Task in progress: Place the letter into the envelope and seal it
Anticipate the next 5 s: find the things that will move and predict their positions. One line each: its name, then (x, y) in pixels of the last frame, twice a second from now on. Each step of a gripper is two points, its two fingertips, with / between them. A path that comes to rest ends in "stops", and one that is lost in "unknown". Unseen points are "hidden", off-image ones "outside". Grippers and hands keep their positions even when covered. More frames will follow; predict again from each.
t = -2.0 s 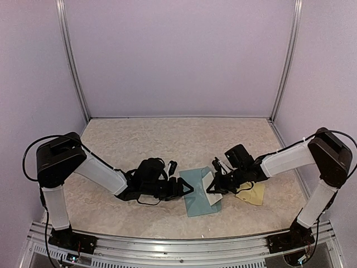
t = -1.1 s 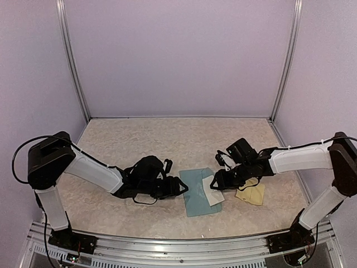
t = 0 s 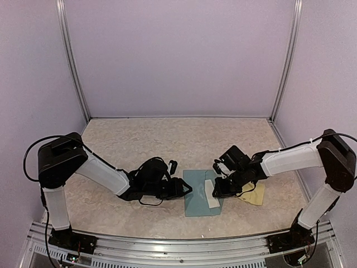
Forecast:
robot's left gripper: (184, 192)/(191, 190) (185, 193)/(192, 191) (182, 193)/(190, 191) (179, 194)/(188, 192) (182, 194)/(190, 192) (184, 194)/(192, 192) (176, 190)/(187, 188) stops
robot's right gripper: (213, 195)/(216, 195) (207, 197)/(210, 197) (205, 191)/(214, 192) (228, 181)/(236, 182) (217, 190)/(223, 190) (202, 194)/(204, 194) (208, 178)/(217, 178) (232, 192)/(247, 190) (234, 197)/(246, 195) (238, 196)/(244, 195) (245, 194)/(245, 194)

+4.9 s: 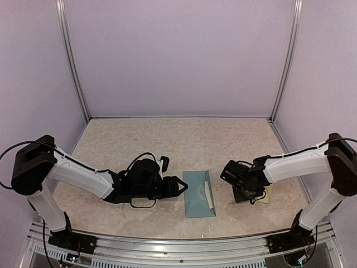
yellow-backed sticker sheet: (257, 191) (223, 177) (197, 207) (173, 227) (173, 227) (174, 227) (175, 226) (178, 181) (179, 175) (184, 181) (184, 179)
robot's left gripper: (176, 189)/(187, 186) (170, 181)/(180, 178) (159, 162)/(168, 164) (163, 180)/(173, 186) (145, 210)/(157, 208) (146, 229)/(155, 226) (156, 230)/(157, 229) (171, 182)/(171, 182) (170, 179)/(171, 180) (174, 183)/(175, 184) (180, 186)/(180, 186)
robot's right gripper: (245, 194)/(245, 194) (223, 176)/(223, 176) (204, 171)/(204, 171) (197, 197)/(204, 189) (188, 222)/(199, 214) (185, 215)/(197, 208) (187, 210)/(199, 204) (190, 187)/(204, 181) (184, 161)/(198, 163) (177, 164)/(190, 167) (178, 170)/(188, 171)

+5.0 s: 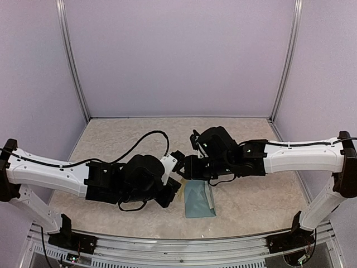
yellow-backed sticker sheet: (184, 179) (183, 177) (183, 172) (182, 191) (180, 194) (179, 197) (180, 194) (181, 194) (189, 188) (197, 187) (195, 187)
round brown seal sticker: hidden (188, 164) (192, 157) (190, 173) (190, 178) (189, 180) (189, 175) (190, 175) (190, 170) (194, 169) (193, 168)
robot's left gripper: (180, 186)/(180, 186) (177, 186)/(182, 190) (161, 161)/(180, 171) (175, 164)/(183, 172) (184, 177)/(186, 181) (184, 179)/(184, 179) (184, 173)/(185, 174) (185, 173)/(185, 173) (178, 168)/(184, 174) (171, 154)/(178, 159) (181, 162)/(190, 169)
robot's right gripper: (178, 170)/(188, 171) (185, 171)/(185, 171) (190, 166)/(190, 166) (189, 184)/(189, 184) (189, 190)/(189, 190) (195, 186)/(194, 178) (198, 183)/(197, 176) (196, 179)/(195, 178) (197, 173)/(197, 173) stops

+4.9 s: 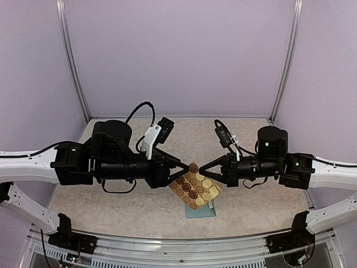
yellow-backed sticker sheet: (195, 186) (194, 188) (195, 190) (196, 191) (194, 196) (191, 201) (191, 200) (191, 200) (190, 201) (192, 204) (193, 205)
round brown seal sticker: (193, 168) (192, 168) (193, 170) (193, 172) (192, 177) (192, 182) stops
robot's left gripper: (180, 162)/(189, 169) (186, 165)/(194, 171) (190, 166)/(199, 172) (181, 167)/(189, 174) (191, 176)/(191, 177) (191, 179)/(191, 179) (190, 178)/(190, 178) (188, 176)/(188, 176) (189, 177)/(189, 177) (190, 180)/(190, 181) (193, 183)/(193, 183)
robot's right gripper: (200, 170)/(200, 170) (199, 171)/(199, 171) (200, 172)/(200, 172) (202, 171)/(202, 171) (200, 178)/(200, 178) (198, 185)/(198, 184) stops

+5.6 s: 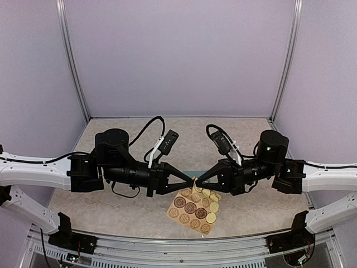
yellow-backed sticker sheet: (195, 207) (194, 206) (192, 200) (192, 193) stops
round brown seal sticker: (193, 181) (193, 181) (192, 178) (191, 174) (191, 172) stops
robot's left gripper: (193, 182)/(193, 183) (193, 182)/(193, 182) (191, 179)/(191, 179) (175, 161)/(185, 169) (186, 161)/(193, 167) (190, 169)/(197, 175) (192, 170)/(196, 173) (192, 170)/(195, 173) (189, 169)/(192, 172) (192, 172)/(193, 172) (190, 169)/(190, 169)
robot's right gripper: (197, 182)/(196, 182) (196, 182)/(196, 182) (197, 180)/(197, 180) (199, 175)/(199, 175) (196, 175)/(196, 175) stops

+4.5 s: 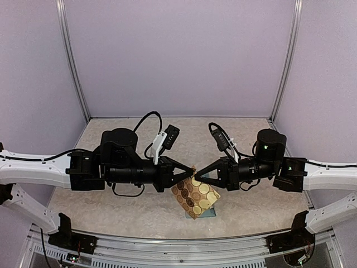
yellow-backed sticker sheet: (195, 193) (194, 192) (194, 191) (199, 186) (228, 177) (242, 178) stops
round brown seal sticker: (192, 171) (192, 171) (184, 169) (174, 164) (172, 166) (177, 168) (180, 172) (181, 174) (181, 174) (180, 170) (187, 171)
robot's left gripper: (192, 171)/(193, 172) (190, 169)/(191, 170) (180, 165)/(180, 165) (168, 160)/(169, 161) (167, 162)/(167, 162) (172, 165)/(173, 165) (176, 167)/(177, 168) (177, 169)/(177, 169) (177, 170)/(177, 170) (176, 168)/(177, 170) (172, 164)/(183, 167)
robot's right gripper: (195, 177)/(195, 177) (195, 176)/(195, 176) (195, 176)/(195, 176) (198, 173)/(198, 173) (236, 160)/(236, 160) (248, 155)/(262, 160) (210, 166)/(208, 160) (184, 175)/(181, 171) (183, 173)/(182, 172) (183, 170)/(183, 170) (207, 157)/(207, 157)

